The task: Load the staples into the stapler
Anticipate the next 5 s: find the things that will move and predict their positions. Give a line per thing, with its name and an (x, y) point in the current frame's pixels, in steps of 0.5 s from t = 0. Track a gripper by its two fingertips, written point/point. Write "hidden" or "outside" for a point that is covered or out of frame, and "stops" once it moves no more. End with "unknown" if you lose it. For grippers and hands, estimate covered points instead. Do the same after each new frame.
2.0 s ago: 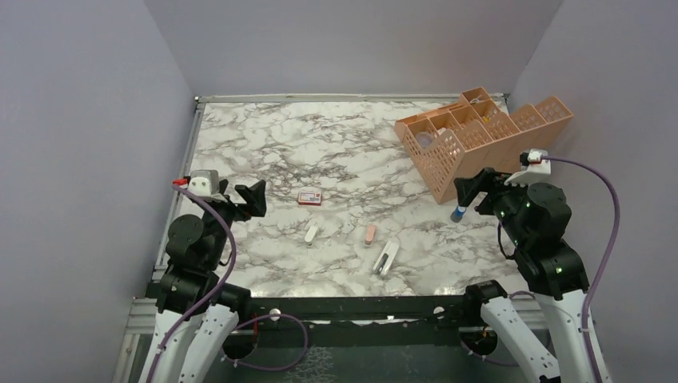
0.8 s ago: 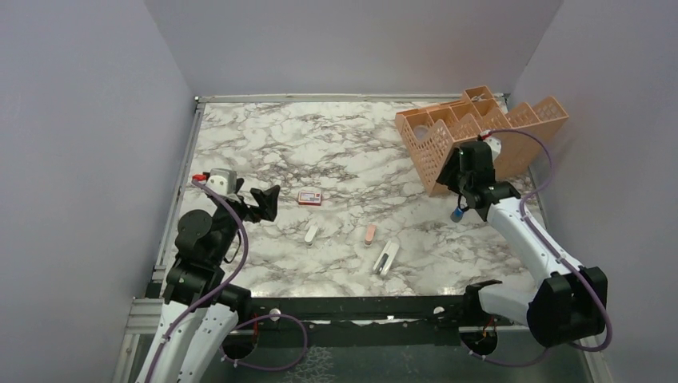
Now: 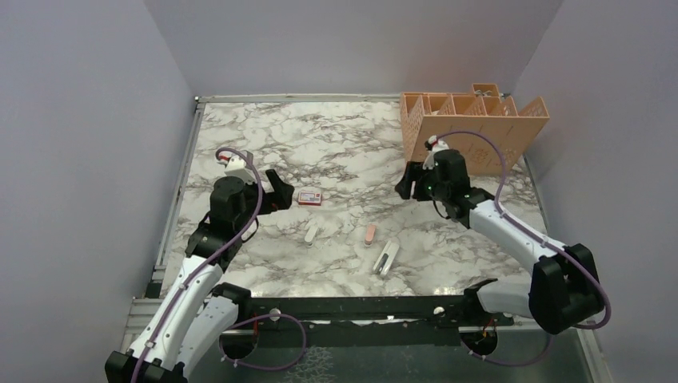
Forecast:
red and white staple box: (309, 198) (309, 198) (309, 198) (308, 199) (307, 200) (320, 198) (324, 198) stops
robot's left gripper: (263, 190)/(291, 186) (261, 193)/(284, 181) (251, 197)/(276, 182) (245, 198)/(271, 182) (247, 200)/(268, 185) (278, 197)/(293, 184) (302, 194)/(313, 184) (313, 194)/(317, 190) (316, 192)/(320, 189) stops
robot's right gripper: (395, 188)/(413, 187) (332, 208)/(346, 195) (316, 204)/(327, 187) (315, 211)/(322, 194) (310, 208)/(313, 198) (329, 205)/(331, 196) (327, 205)/(330, 194) (326, 203)/(328, 194) (328, 201)/(330, 193) (328, 201)/(330, 192) (332, 202)/(341, 188)

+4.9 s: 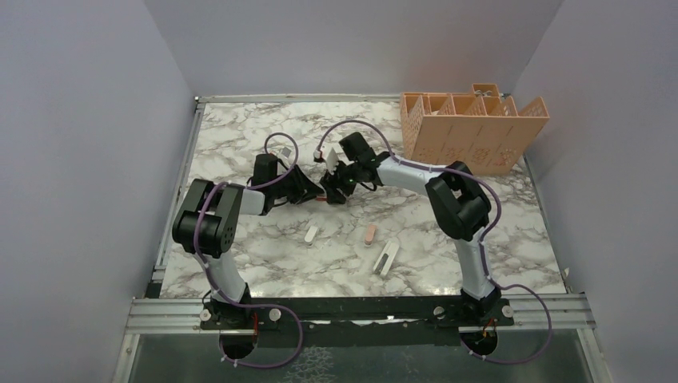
inner tray of staples: hidden hidden hidden hidden (336, 194) (337, 193) (347, 191) (357, 189) stops
robot's left gripper: (320, 192)/(323, 190) (321, 195)/(322, 194) (322, 194)/(323, 193) (323, 194)/(323, 193) (323, 194)/(323, 193) (322, 193)/(322, 193) (320, 194)/(321, 193) (303, 191)/(313, 184) (281, 190)/(301, 181) (276, 209)/(297, 200) (280, 202)/(300, 194)
robot's right gripper: (328, 202)/(334, 188) (339, 191)/(351, 184) (339, 193)/(349, 188) (348, 193)/(354, 190) (350, 194)/(353, 193) (352, 193)/(352, 193) (371, 191)/(371, 191) (370, 185)/(378, 184) (367, 200)/(378, 198) (377, 221)/(396, 219) (361, 245)/(379, 243)

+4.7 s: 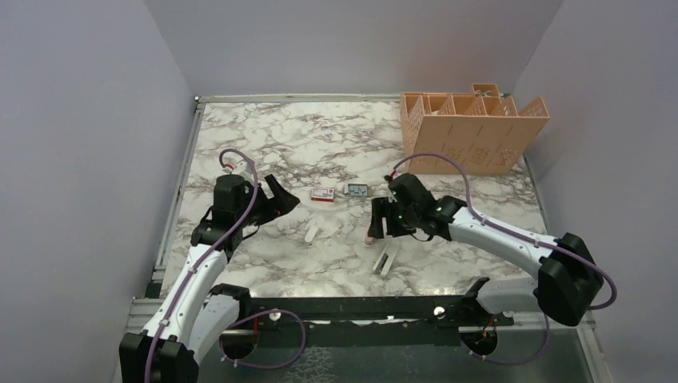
small pink stapler: (370, 235) hidden hidden hidden (357, 224) (357, 222) (359, 222) (361, 221) (361, 223) stops
robot's left gripper: (277, 208)/(298, 199) (282, 201)/(302, 193) (305, 210)/(324, 206) (329, 227)/(342, 225) (342, 233)/(350, 232) (346, 230)/(352, 229) (352, 226)/(352, 226) (352, 228)/(352, 228) (350, 236)/(350, 236) stops
robot's right gripper: (369, 233)/(389, 231) (361, 244)/(376, 243) (367, 236)/(374, 235) (363, 236)/(369, 236) (354, 226)/(360, 227) (354, 225)/(359, 226) (359, 223)/(364, 224) (370, 211)/(375, 213) (372, 210)/(379, 211) (359, 220)/(373, 222) (354, 222)/(367, 226)

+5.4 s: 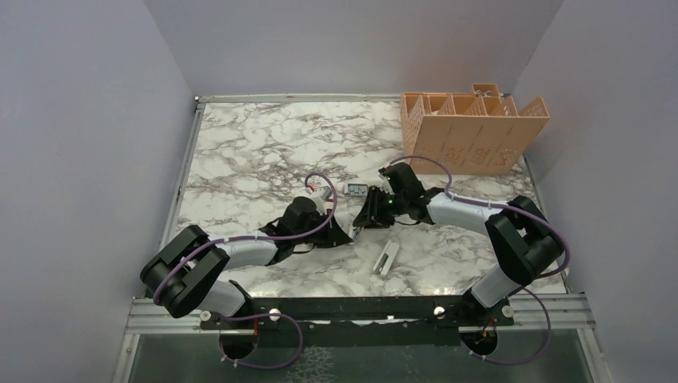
small pink stapler: (358, 226) (372, 223) (388, 219) (405, 215) (407, 215) (407, 215) (407, 215) (407, 215) hidden hidden hidden
large white stapler: (387, 257) (387, 257) (387, 257) (387, 257) (387, 257) (387, 257) (387, 256) (387, 255) (381, 251) (375, 246) (374, 245)
robot's left gripper: (350, 238)/(350, 238) (344, 233)/(356, 233) (342, 233)/(355, 233) (341, 235)/(354, 235) (340, 237)/(355, 238) (375, 249)/(385, 255) (383, 257)/(384, 257) (381, 254)/(381, 254) (373, 248)/(373, 248) stops
robot's right gripper: (355, 223)/(362, 226) (372, 216)/(378, 218) (402, 210)/(411, 211) (403, 213)/(414, 212) (402, 208)/(420, 209) (401, 229)/(419, 232) (399, 230)/(415, 233) (395, 231)/(411, 235) (381, 241)/(397, 244) (366, 260)/(380, 262) (374, 252)/(382, 254)

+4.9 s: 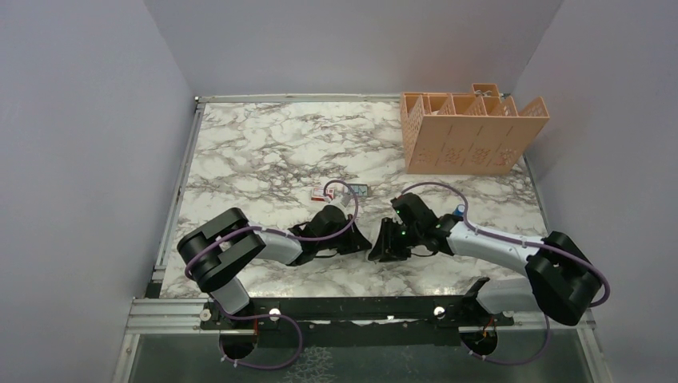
large white stapler: (374, 245) (374, 242) (377, 235) (377, 234) (376, 236) (375, 236) (376, 233) (381, 223) (386, 214) stops
robot's left gripper: (371, 245)/(371, 245) (370, 245)/(370, 245) (370, 245)/(370, 245) (371, 245)/(371, 245) (371, 245)/(371, 245) (370, 245)/(371, 245) (369, 245)/(371, 245) (359, 242)/(370, 240) (340, 239)/(354, 237) (334, 229)/(350, 228) (302, 217)/(330, 215)
robot's right gripper: (371, 256)/(379, 258) (383, 229)/(391, 231) (386, 204)/(396, 205) (377, 207)/(392, 209) (370, 224)/(387, 226) (372, 228)/(380, 230) (369, 230)/(378, 230) (376, 220)/(385, 220) (383, 211)/(392, 211) (381, 210)/(394, 210) (378, 201)/(396, 201)

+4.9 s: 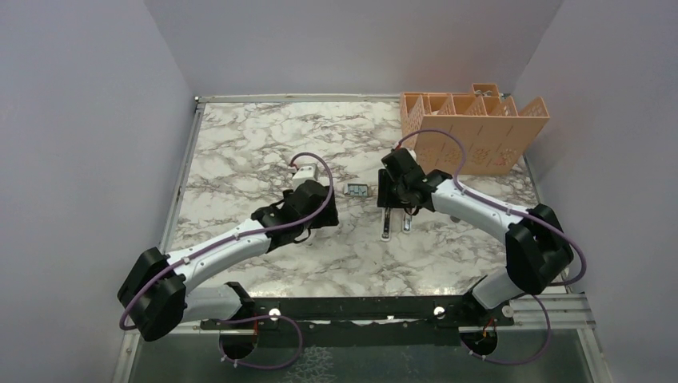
small white stapler: (311, 233) hidden hidden hidden (335, 236) (336, 234) (336, 234) (339, 232) (339, 231) (335, 228) hidden
robot's left gripper: (309, 214)/(335, 212) (300, 232)/(317, 231) (309, 234)/(315, 234) (324, 235)/(330, 234) (332, 233)/(337, 232) (335, 230)/(340, 229) (333, 231)/(338, 230) (336, 234)/(340, 233) (340, 237)/(340, 237) (311, 228)/(323, 224) (298, 237)/(311, 232)
robot's right gripper: (379, 202)/(395, 202) (376, 201)/(395, 201) (374, 210)/(391, 209) (349, 236)/(361, 234) (337, 246)/(347, 245) (338, 242)/(344, 242) (341, 239)/(346, 239) (344, 234)/(349, 235) (351, 230)/(356, 230) (335, 237)/(348, 233) (325, 238)/(334, 233)

